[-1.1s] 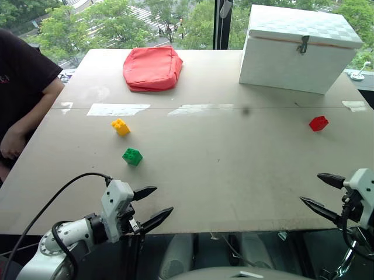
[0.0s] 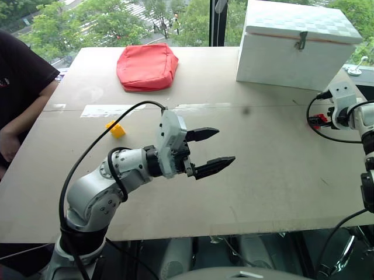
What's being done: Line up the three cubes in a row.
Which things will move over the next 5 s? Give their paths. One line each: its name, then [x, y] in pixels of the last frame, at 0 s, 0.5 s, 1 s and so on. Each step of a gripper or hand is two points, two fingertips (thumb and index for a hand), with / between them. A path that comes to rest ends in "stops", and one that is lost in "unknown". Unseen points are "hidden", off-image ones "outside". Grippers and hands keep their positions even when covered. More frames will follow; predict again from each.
red toy brick: [318, 123] [313, 119] [292, 123] [247, 140] [237, 145] [237, 146] [237, 146] [239, 146] stops
green toy brick: hidden hidden [126, 160] hidden hidden hidden [127, 159] [134, 154] [154, 145] [196, 141] [206, 145]
yellow toy brick: [115, 129] [115, 129] [115, 129] [115, 129] [115, 129] [115, 129] [115, 129] [119, 127] stops
left gripper: [220, 131]/[236, 157] [212, 133]/[228, 159] [201, 141]/[216, 168] [185, 157]/[198, 184] [181, 161]/[194, 188] [180, 161]/[194, 188] [130, 146]/[152, 157] [125, 143]/[145, 151] [154, 137]/[164, 143] [203, 135]/[206, 145] [214, 140]/[215, 150]
right gripper: [309, 118]/[311, 125] [307, 116]/[306, 122] [289, 121]/[287, 127] [246, 133]/[247, 145] [235, 136]/[238, 152] [234, 137]/[237, 158] [236, 125]/[240, 156] [240, 141]/[241, 181] [249, 140]/[244, 178] [268, 146]/[254, 177] [279, 157]/[265, 187]
human hand: [2, 156]/[9, 162] [1, 157]/[7, 164] [1, 158]/[7, 165] [1, 158]/[7, 164] [1, 159]/[5, 165] [1, 159]/[6, 164] [2, 156]/[8, 162] [5, 152]/[13, 158] [8, 148]/[15, 155] stops

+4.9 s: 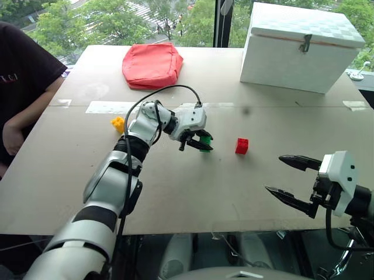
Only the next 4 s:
yellow toy brick: [120, 125] [119, 125] [118, 125] [120, 125] [121, 125] [130, 129] [176, 136] [176, 141] [176, 140]
left gripper: [213, 139]/[213, 149] [213, 134]/[213, 148] [210, 126]/[211, 146] [151, 119]/[162, 134] [114, 115]/[130, 126] [131, 123]/[139, 133] [179, 129]/[182, 143] [178, 134]/[181, 148] [181, 129]/[181, 150]
right gripper: [278, 157]/[265, 187] [279, 157]/[265, 185] [280, 156]/[266, 184] [268, 149]/[256, 178] [261, 147]/[250, 176] [264, 152]/[252, 182] [266, 152]/[255, 182] [268, 153]/[256, 184] [271, 152]/[258, 183]

